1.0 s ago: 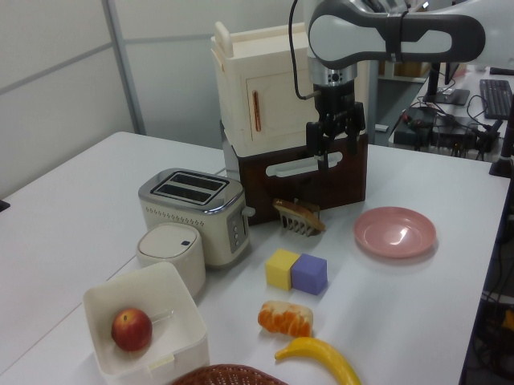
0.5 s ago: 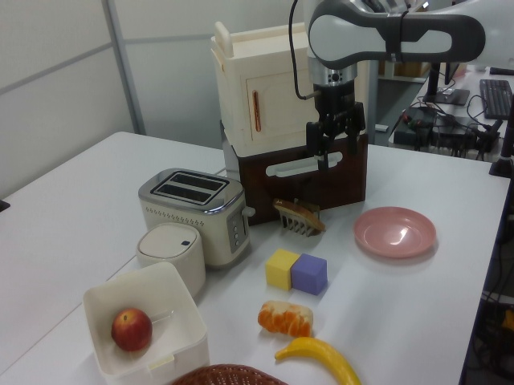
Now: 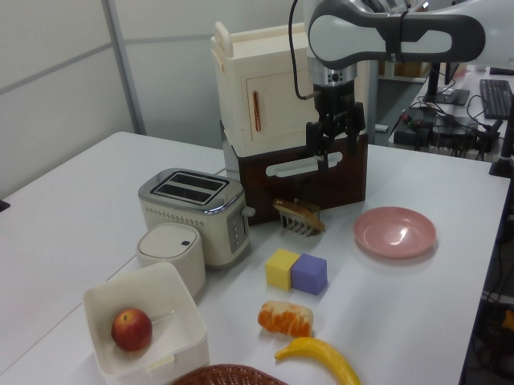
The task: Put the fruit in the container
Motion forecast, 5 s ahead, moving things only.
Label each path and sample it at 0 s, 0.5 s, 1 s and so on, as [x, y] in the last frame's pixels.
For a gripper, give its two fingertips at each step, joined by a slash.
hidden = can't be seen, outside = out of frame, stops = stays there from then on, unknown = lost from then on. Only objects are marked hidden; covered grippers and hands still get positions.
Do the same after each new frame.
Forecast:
gripper: [352, 154]/[325, 170] [352, 155]/[325, 171] [351, 155]/[324, 171] [348, 158]/[322, 174] [346, 161]/[320, 177] [346, 162]/[320, 179] [342, 188]/[318, 207] [335, 229]/[314, 254] [336, 302]/[316, 336] [340, 340]/[321, 372] [326, 357]/[321, 365]

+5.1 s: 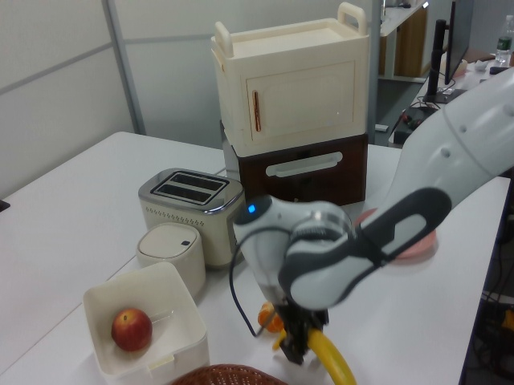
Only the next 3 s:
yellow banana: [324, 352] [281, 280] [208, 266] [180, 306] [170, 339] stops
gripper: [318, 350]/[317, 352] [276, 280]/[276, 280] [205, 262]/[202, 262] [209, 251]/[169, 256] [208, 244]/[164, 250] [263, 221]/[226, 244] [319, 168]/[293, 190]

